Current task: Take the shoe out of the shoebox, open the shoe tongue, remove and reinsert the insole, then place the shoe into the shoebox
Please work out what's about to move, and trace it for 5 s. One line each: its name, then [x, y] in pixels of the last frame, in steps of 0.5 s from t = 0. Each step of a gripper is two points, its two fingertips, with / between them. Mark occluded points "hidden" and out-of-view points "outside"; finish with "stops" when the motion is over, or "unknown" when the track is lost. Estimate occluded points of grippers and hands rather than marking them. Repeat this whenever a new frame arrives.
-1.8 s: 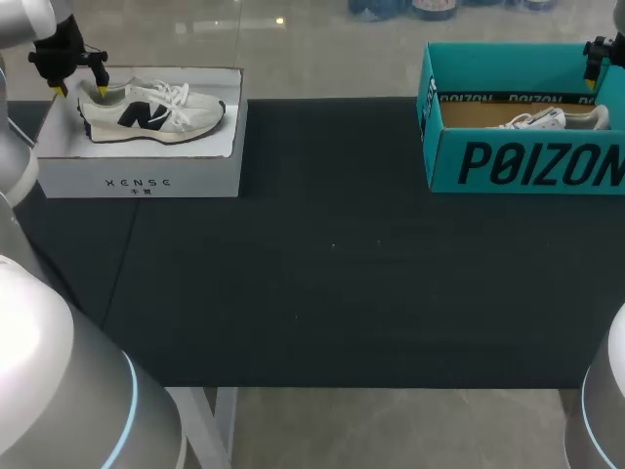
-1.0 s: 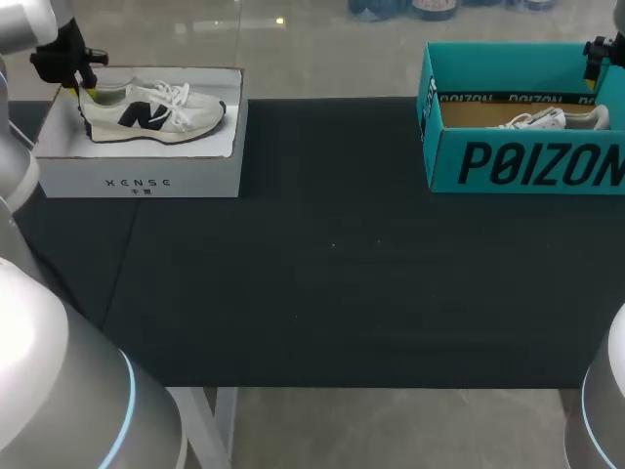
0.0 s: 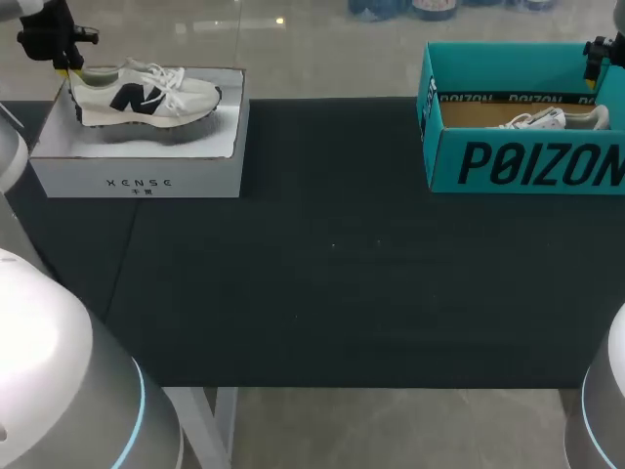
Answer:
white sneaker with black logo: [144, 97] [159, 69] [209, 61] [268, 107] [324, 158] [358, 196] [366, 226] [373, 243] [375, 253] stops
black insole: hidden hidden hidden hidden hidden hidden [366, 242] [370, 248] [372, 258] stops
robot's left gripper: [77, 78]/[73, 78] [87, 45]/[84, 45] [137, 32]/[133, 32] [197, 89]/[193, 88] [250, 130]/[246, 129] [288, 167]/[284, 166] [288, 196]/[284, 195] [298, 219]/[294, 218] [303, 228]/[293, 226] [307, 193]/[261, 189] [273, 183]/[224, 196]

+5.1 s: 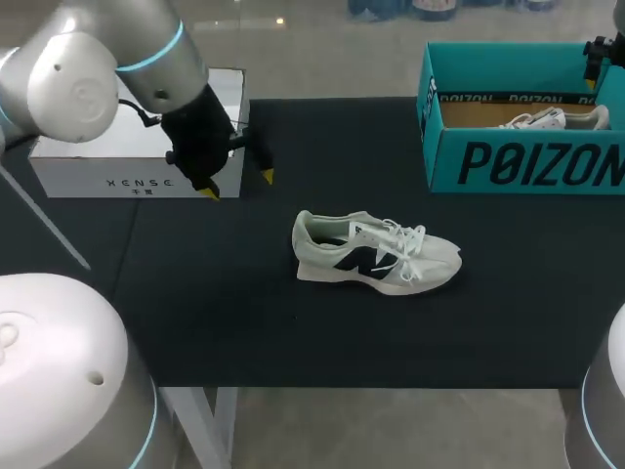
robot's left gripper: [266, 181]/[219, 196] [262, 182]/[216, 198] [254, 200]/[212, 224] [246, 228]/[220, 268] [246, 224]/[234, 270] [245, 207]/[240, 258] [261, 212]/[253, 258] [268, 220]/[259, 261] [294, 230]/[284, 269] [301, 238]/[291, 277] [306, 242]/[296, 282]

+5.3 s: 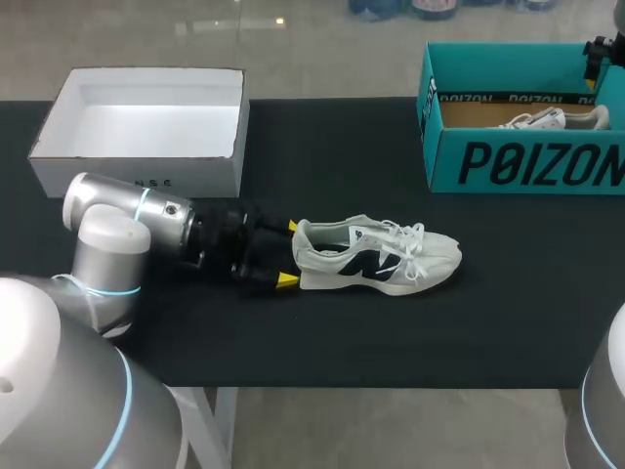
robot's right gripper: [596, 86]/outside [596, 86]/outside [596, 86]/outside [596, 86]/outside [596, 86]/outside [596, 86]/outside [596, 86]/outside [591, 91]/outside [533, 120]/[587, 124] [481, 161]/[535, 162] [478, 158]/[531, 160]

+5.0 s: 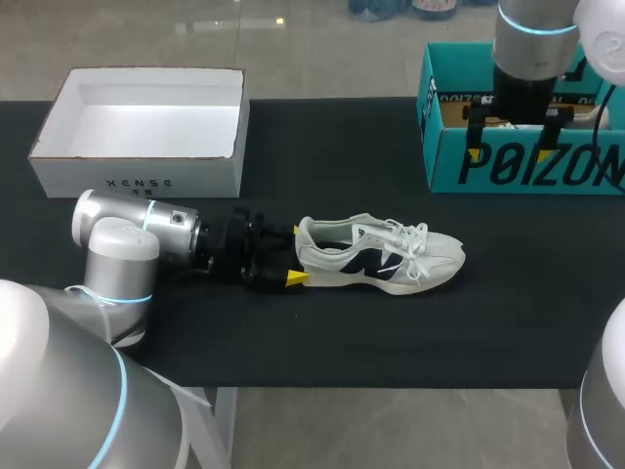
robot's right gripper: [478, 158]/[531, 160] [430, 194]/[484, 192] [387, 222]/[442, 221] [374, 232]/[424, 234] [369, 241]/[422, 242] [350, 229]/[401, 225] [340, 240]/[388, 232] [348, 246]/[394, 234] [363, 240]/[409, 229] [370, 235]/[417, 225] [382, 230]/[398, 227]

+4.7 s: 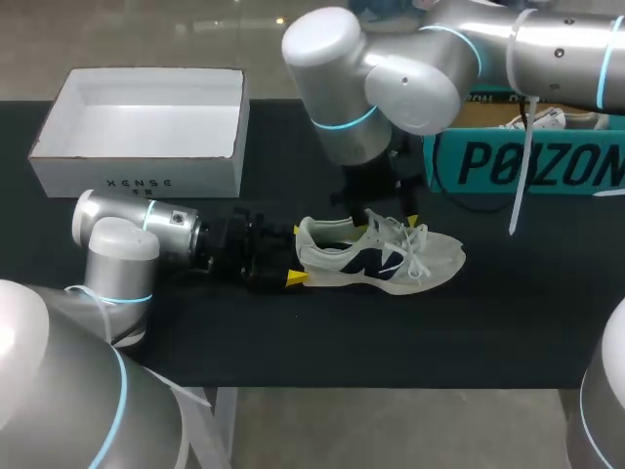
robot's right gripper: [373, 233]/[409, 226] [395, 227]/[397, 226] [418, 220]/[420, 220] [397, 224]/[421, 223] [416, 223]/[418, 223] [411, 227]/[428, 228] [377, 238]/[424, 228] [381, 261]/[412, 232] [376, 269]/[383, 228] [354, 259]/[357, 244] [353, 245]/[353, 245]

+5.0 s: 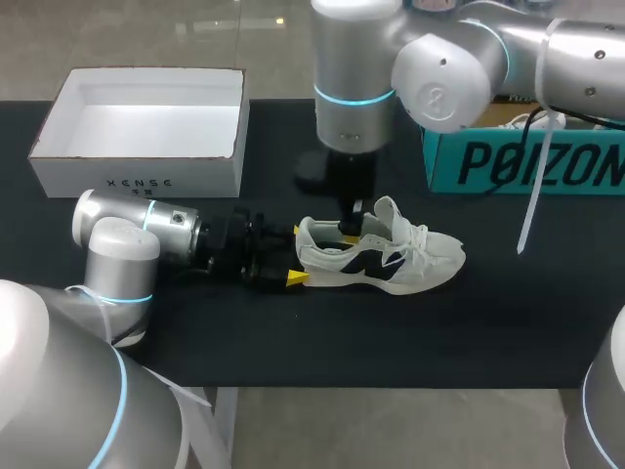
black insole: [376, 260] [376, 260] [376, 260] [376, 260] [376, 260] [376, 260] [376, 260] [376, 260] [374, 258] [369, 252] [364, 247]
robot's right gripper: [353, 245]/[353, 245] [362, 234]/[362, 234] [363, 236]/[363, 236] [368, 238]/[368, 238] [365, 248]/[369, 233] [364, 257]/[369, 241] [365, 262]/[365, 260] [365, 260]/[366, 259] [369, 252]/[369, 252] [374, 236]/[375, 235] [386, 223]/[386, 223]

